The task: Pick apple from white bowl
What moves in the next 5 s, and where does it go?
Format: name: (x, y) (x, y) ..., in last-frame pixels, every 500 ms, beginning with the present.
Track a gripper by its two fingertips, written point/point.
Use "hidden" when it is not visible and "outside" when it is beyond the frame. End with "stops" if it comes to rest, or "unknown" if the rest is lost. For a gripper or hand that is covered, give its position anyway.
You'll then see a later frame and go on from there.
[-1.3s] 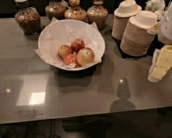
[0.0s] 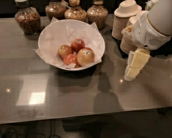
robot gripper with yellow fingers: (128, 78)/(123, 32) (121, 76)/(118, 30) (115, 74)/(112, 29) (108, 70)/(106, 27) (100, 63)/(99, 30) (96, 61)/(96, 30) (92, 61)/(91, 31) (86, 62)/(85, 34) (84, 63)/(82, 37) (84, 64)/(82, 41) (84, 65)/(81, 43)

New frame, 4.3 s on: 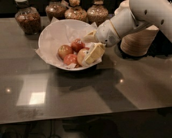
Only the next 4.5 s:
large yellow-red apple: (86, 57) (86, 57) (86, 57) (86, 57) (85, 57) (85, 57) (85, 56) (84, 53) (80, 42) (76, 31)
robot gripper with yellow fingers: (84, 64)/(82, 40) (84, 65)/(82, 42) (84, 66)/(81, 45) (84, 66)/(81, 47) (83, 65)/(80, 48) (82, 64)/(80, 50) (82, 63)/(80, 50) (81, 60)/(78, 46) (77, 50)/(73, 35) (74, 41)/(68, 23)

